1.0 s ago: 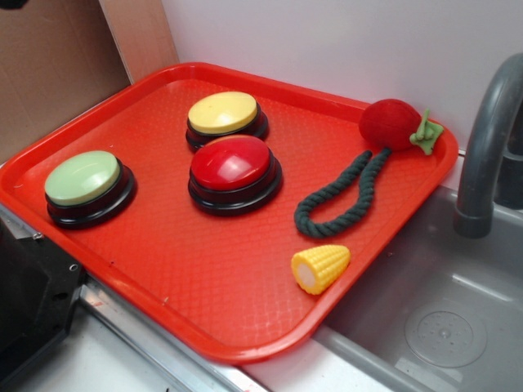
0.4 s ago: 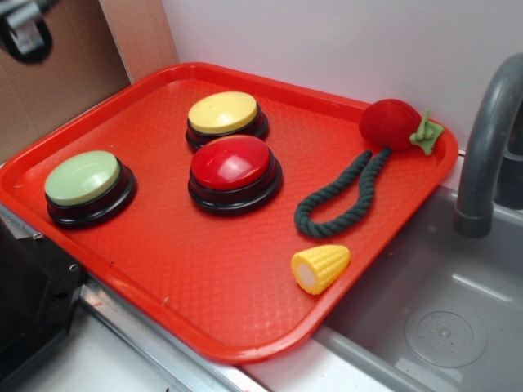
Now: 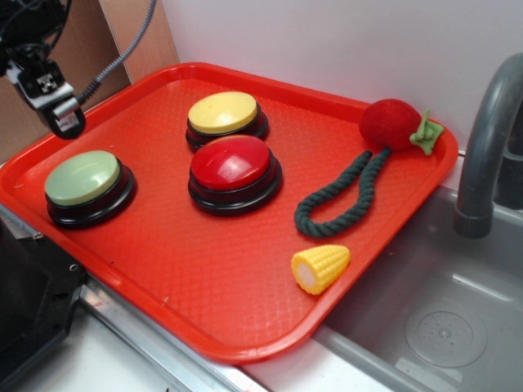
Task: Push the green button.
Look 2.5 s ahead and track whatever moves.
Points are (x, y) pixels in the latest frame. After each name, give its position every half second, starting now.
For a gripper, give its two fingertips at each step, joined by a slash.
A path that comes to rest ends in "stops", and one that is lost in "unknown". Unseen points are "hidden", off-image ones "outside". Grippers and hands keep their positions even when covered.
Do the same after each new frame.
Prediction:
robot's right gripper: (56, 107)/(79, 126) (69, 141)/(92, 166) (80, 155)/(101, 181) (86, 155)/(107, 182) (72, 140)/(95, 164) (67, 119)/(91, 143)

